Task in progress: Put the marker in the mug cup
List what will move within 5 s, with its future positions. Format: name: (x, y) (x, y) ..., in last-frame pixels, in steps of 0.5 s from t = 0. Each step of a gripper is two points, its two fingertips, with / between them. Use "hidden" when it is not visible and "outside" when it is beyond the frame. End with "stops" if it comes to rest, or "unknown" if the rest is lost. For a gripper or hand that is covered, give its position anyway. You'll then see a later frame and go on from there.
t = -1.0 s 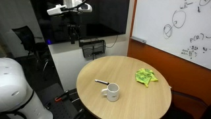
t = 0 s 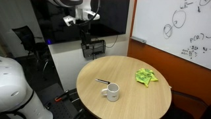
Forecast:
black and white marker: (103, 82) (103, 82) (103, 82) (103, 82) (103, 82) (103, 82) (103, 82) (103, 81) (104, 80) (105, 76) (109, 75)
gripper: (88, 49)/(84, 44) (99, 62)/(99, 56) (100, 70)/(103, 65) (99, 75)/(102, 70) (99, 75)/(103, 70) (103, 80)/(107, 74) (105, 83)/(107, 77) (107, 84)/(108, 80) (108, 83)/(109, 82) (107, 77)/(109, 76) (110, 75)/(113, 75)

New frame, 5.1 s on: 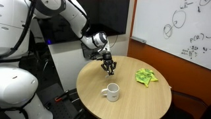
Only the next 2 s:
black and white marker: (110, 74) (111, 74) (114, 76) (111, 83) (112, 91)
gripper: (110, 75)/(113, 75) (110, 73)/(113, 73) (111, 75)/(115, 75) (109, 79)/(113, 79) (110, 84)/(116, 85)

